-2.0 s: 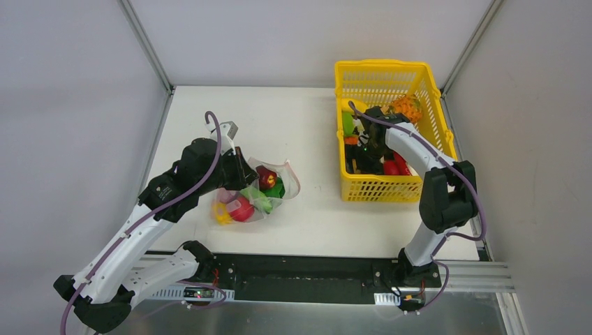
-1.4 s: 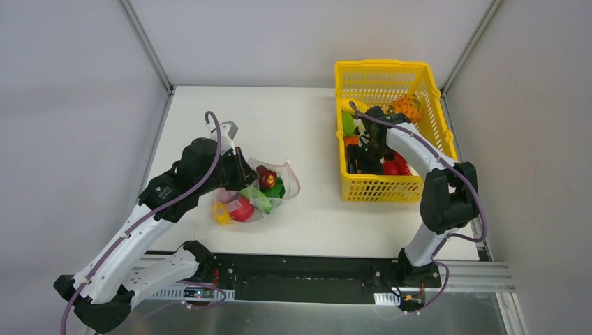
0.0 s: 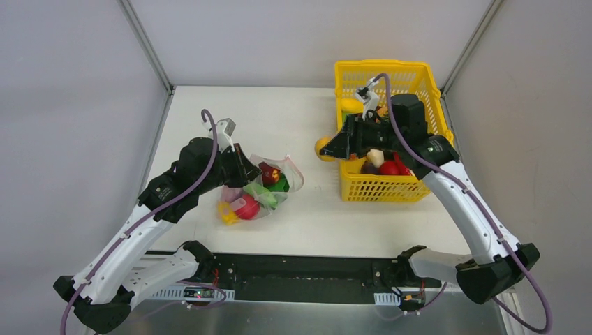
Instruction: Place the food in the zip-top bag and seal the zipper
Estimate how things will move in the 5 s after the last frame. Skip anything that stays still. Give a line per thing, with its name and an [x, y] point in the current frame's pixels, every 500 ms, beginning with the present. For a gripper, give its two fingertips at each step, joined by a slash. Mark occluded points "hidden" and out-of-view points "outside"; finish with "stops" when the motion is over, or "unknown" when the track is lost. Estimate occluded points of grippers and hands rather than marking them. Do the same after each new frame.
clear zip-top bag: [261, 189] [269, 188] [274, 188] [275, 188] [272, 186] [268, 185] [263, 184] [260, 184] stops
round yellow-orange fruit: [327, 149] [302, 163] [280, 177] [286, 185] [288, 183] [282, 184] [275, 185] [271, 190] [270, 195] stops
round bright red fruit: [247, 206] [259, 207] [267, 207] [269, 209] [265, 206] [259, 205] [254, 204] [250, 205] [246, 206] stops
green leafy vegetable: [268, 192] [278, 191] [286, 191] [286, 193] [279, 192] [274, 192] [269, 193] [267, 196] [265, 199] stops
small yellow food piece: [228, 214] [241, 215] [252, 217] [255, 219] [250, 216] [247, 214] [244, 211] [241, 208] [236, 206] [230, 204] [228, 202]
pale purple food piece: [231, 194] [243, 195] [253, 195] [254, 198] [249, 195] [247, 192] [244, 188] stops
robot's left gripper: [262, 170]/[262, 170] [269, 168]/[269, 168] [271, 167]/[271, 167] [268, 165]/[268, 165] [266, 164]/[266, 164] [252, 166]/[252, 166] [228, 167]/[228, 167] [240, 167]/[240, 167] [245, 168]/[245, 168] stops
robot's right gripper: [322, 151]/[331, 148] [289, 175]/[297, 169] [270, 182]/[283, 171] [276, 176]/[293, 161] [299, 163]/[312, 157] [278, 165]/[278, 165] [266, 162]/[267, 162] [298, 145]/[320, 138] [359, 137]/[383, 142] [352, 143]/[372, 152] [349, 141]/[366, 153]

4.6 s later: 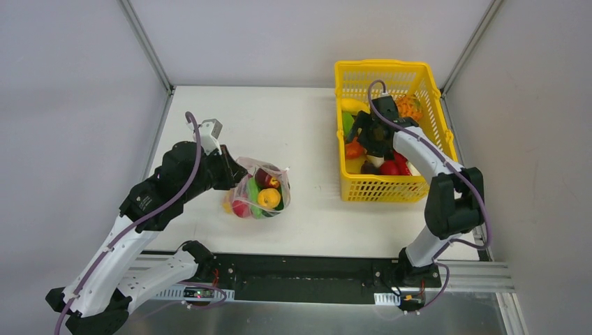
clear zip-top bag: [259, 188] [258, 187] [258, 187] [258, 187] [258, 187] [258, 187] [258, 187] [259, 187] [261, 186] [267, 185] [271, 185]
round yellow-orange fruit: [269, 199] [269, 198] [269, 198] [269, 198] [269, 198] [270, 199] [270, 199] [272, 199] [277, 197] [284, 195] [290, 193]
small orange pumpkin: [353, 148] [353, 148] [354, 148] [355, 155] [355, 156] [355, 156] [359, 139] [347, 136] [299, 173] [286, 179] [279, 179]
round bright red fruit: [242, 206] [241, 206] [240, 205] [240, 205] [240, 205] [240, 205] [240, 204] [242, 204] [246, 203] [252, 204] [259, 205]
green leafy vegetable: [264, 201] [263, 200] [263, 199] [263, 199] [263, 199] [263, 199] [263, 199] [265, 199] [269, 198] [274, 198] [280, 198]
small yellow food piece: [229, 203] [228, 202] [227, 202] [227, 202] [227, 202] [226, 201] [226, 201] [227, 201] [229, 201] [237, 205] [243, 210]
light green ridged fruit: [348, 123] [348, 123] [348, 124] [348, 130] [348, 131] [349, 131] [351, 148] [352, 150] hidden hidden hidden
robot's left gripper: [247, 169]/[247, 169] [249, 168]/[249, 168] [250, 169]/[250, 169] [251, 169]/[251, 169] [251, 169]/[251, 169] [253, 169]/[253, 169] [254, 170]/[254, 170] [257, 170]/[257, 170] [263, 168]/[263, 168] [271, 166]/[271, 166] [272, 161]/[272, 161]
robot's right gripper: [348, 141]/[367, 152] [348, 143]/[363, 154] [353, 146]/[360, 151] [351, 145]/[366, 153] [348, 148]/[368, 156] [351, 149]/[365, 155] [357, 131]/[372, 138] [344, 128]/[357, 133] [295, 171]/[303, 164] [278, 176]/[291, 166] [268, 173]/[283, 160]

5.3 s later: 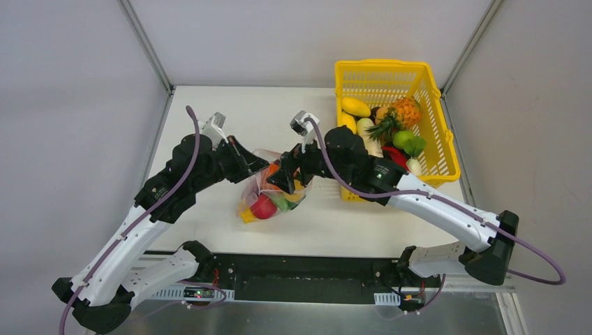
clear zip-top bag: [274, 185] [277, 185] [267, 200] [276, 218] [274, 215] [274, 214] [274, 213] [275, 211] [273, 206] [271, 200] [267, 199]
round yellow-orange fruit: [294, 192] [295, 193] [280, 216] [281, 238] [284, 233] [285, 231] [286, 230] [286, 227] [283, 222] [275, 216] [269, 214]
small orange pumpkin: [274, 179] [276, 180] [266, 196] [273, 212] [274, 208] [274, 206] [275, 205] [275, 203] [271, 198] [263, 192] [258, 191]
dark red apple: hidden [289, 174] [282, 195] [289, 218] [290, 213] [291, 211] [293, 209] [293, 206] [291, 201] [287, 195] [284, 194]
round bright red fruit: [264, 206] [265, 207] [248, 217] hidden [253, 228] [254, 227] [256, 226] [257, 224] [258, 223] [257, 221] [252, 219]
green leafy vegetable: [284, 199] [289, 201] [272, 223] [286, 238] [280, 236] [280, 235] [281, 234] [282, 230] [282, 225] [280, 218] [276, 217]
small yellow food piece: [248, 214] [251, 213] [235, 216] hidden [241, 221] [242, 221] [243, 221] [244, 218] [247, 220] hidden hidden
robot's left gripper: [269, 162]/[269, 162] [269, 164]/[269, 164] [263, 180]/[263, 180] [270, 194]/[270, 194] [273, 191]/[273, 191] [275, 188]/[275, 188] [273, 188]/[273, 188] [274, 186]/[274, 186] [262, 186]/[262, 187] [236, 190]/[247, 196] [224, 189]/[224, 189]
robot's right gripper: [267, 178]/[284, 160] [303, 150]/[319, 139] [317, 189]/[326, 171] [309, 218]/[306, 194] [310, 220]/[306, 199] [304, 213]/[302, 204] [303, 209]/[302, 202] [302, 207]/[302, 205] [304, 197]/[304, 197] [301, 185]/[301, 185] [303, 183]/[303, 183]

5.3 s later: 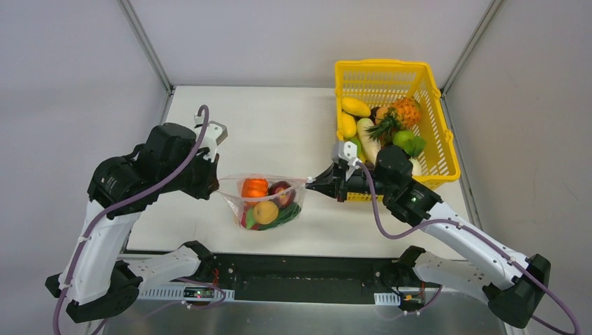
round yellow-orange fruit: [265, 213] [269, 211] [272, 210] [276, 209] stops
robot's left gripper: [218, 183]/[218, 183] [205, 166]/[232, 178] [273, 147]/[290, 170] [301, 159]/[310, 176] [310, 167]/[316, 181] [314, 175]/[314, 175] [313, 175]/[314, 179] [313, 177]/[313, 178] [313, 173]/[316, 180] [315, 177]/[315, 177] [307, 179]/[307, 180]

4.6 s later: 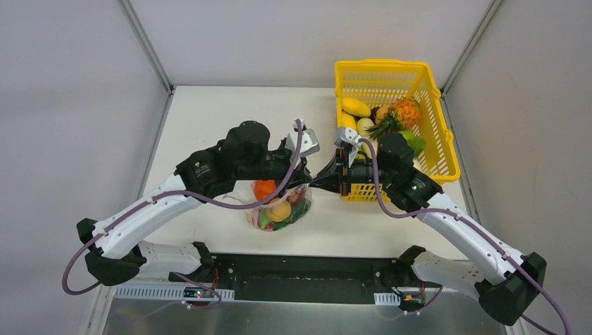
clear zip-top bag: [272, 203] [272, 203] [273, 205] [273, 205] [273, 205] [275, 205] [275, 196] [273, 185] [282, 160] [278, 148] [270, 164]
round yellow-orange fruit: [278, 210] [277, 212] [279, 215] [278, 215] [275, 213] [275, 210] [275, 200] [275, 191] [282, 165] [279, 157] [272, 181]
small orange pumpkin: [265, 191] [265, 192] [266, 194] [266, 194] [264, 193] [263, 195] [263, 186] [262, 175] [270, 157] [264, 149] [259, 168]
dark red apple: [290, 194] [290, 197] [292, 199] [292, 200] [291, 198] [290, 196] [289, 187] [288, 176] [291, 148] [284, 136] [281, 164]
round bright red fruit: [261, 218] [261, 219] [262, 222] [262, 222] [260, 223] [259, 229] [259, 219] [258, 204] [283, 182] [285, 153] [266, 152]
green leafy vegetable: [284, 216] [282, 217] [284, 219] [284, 219] [282, 219] [283, 220] [283, 210] [282, 198] [295, 170] [296, 152] [285, 164]
small yellow food piece: [252, 217] [252, 217] [253, 219] hidden hidden hidden [250, 223] [249, 206] [284, 183] hidden hidden
robot's left gripper: [314, 177]/[314, 178] [306, 180]/[306, 181] [310, 187]/[310, 187] [309, 187]/[310, 187] [295, 186]/[295, 187] [262, 186]/[262, 186] [242, 181]/[243, 181] [228, 175]/[228, 176] [207, 157]/[236, 173] [186, 148]/[221, 157] [188, 153]/[223, 159]
robot's right gripper: [308, 183]/[308, 183] [308, 184]/[308, 184] [309, 193]/[308, 183] [307, 189]/[307, 189] [307, 183]/[307, 183] [310, 175]/[310, 175] [315, 162]/[315, 162] [317, 158]/[317, 158] [302, 132]/[302, 132] [280, 88]/[280, 88] [290, 176]/[293, 172]

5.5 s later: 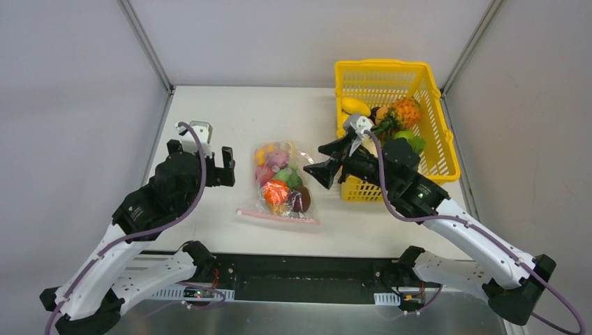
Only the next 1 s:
robot's left gripper: [201, 154]/[234, 159] [189, 164]/[218, 155] unknown
robot's right gripper: [304, 166]/[318, 149] [366, 114]/[392, 117] unknown

